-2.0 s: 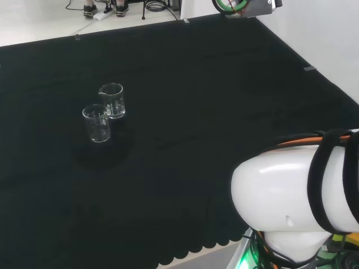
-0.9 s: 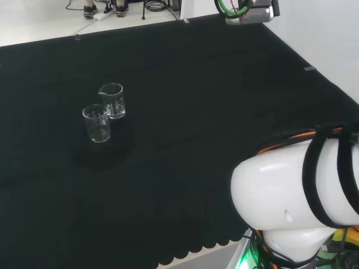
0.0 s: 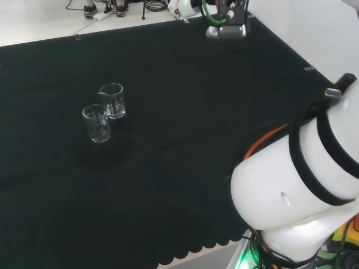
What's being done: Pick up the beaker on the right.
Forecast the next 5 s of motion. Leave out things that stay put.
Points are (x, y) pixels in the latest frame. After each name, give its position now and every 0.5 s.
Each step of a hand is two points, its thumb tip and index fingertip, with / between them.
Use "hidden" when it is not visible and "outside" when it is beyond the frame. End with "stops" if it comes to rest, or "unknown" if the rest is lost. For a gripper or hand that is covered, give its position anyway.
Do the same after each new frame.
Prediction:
white and black robot hand: (171, 8)/(177, 0) (161, 30)/(167, 3) (155, 44)/(159, 14) (143, 62)/(145, 33) (132, 85)/(131, 59) (129, 92)/(127, 67) (126, 98)/(123, 73) (123, 99)/(121, 75) (119, 100)/(116, 76) (115, 101)/(112, 78) (112, 102)/(109, 79)

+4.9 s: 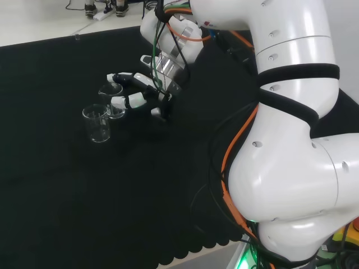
glass beaker with clear liquid: (113, 101) (113, 101) (113, 101) (112, 100) (110, 100) (109, 100) (108, 100) (109, 100) (113, 97) (120, 85) (129, 80)
white and black robot hand: (113, 102)/(109, 78) (111, 103)/(107, 80) (109, 104)/(107, 81) (107, 104)/(103, 82) (106, 104)/(103, 86) (104, 103)/(102, 84) (103, 103)/(100, 84) (102, 102)/(101, 85) (103, 99)/(105, 83) (110, 88)/(112, 71) (119, 83)/(121, 65)

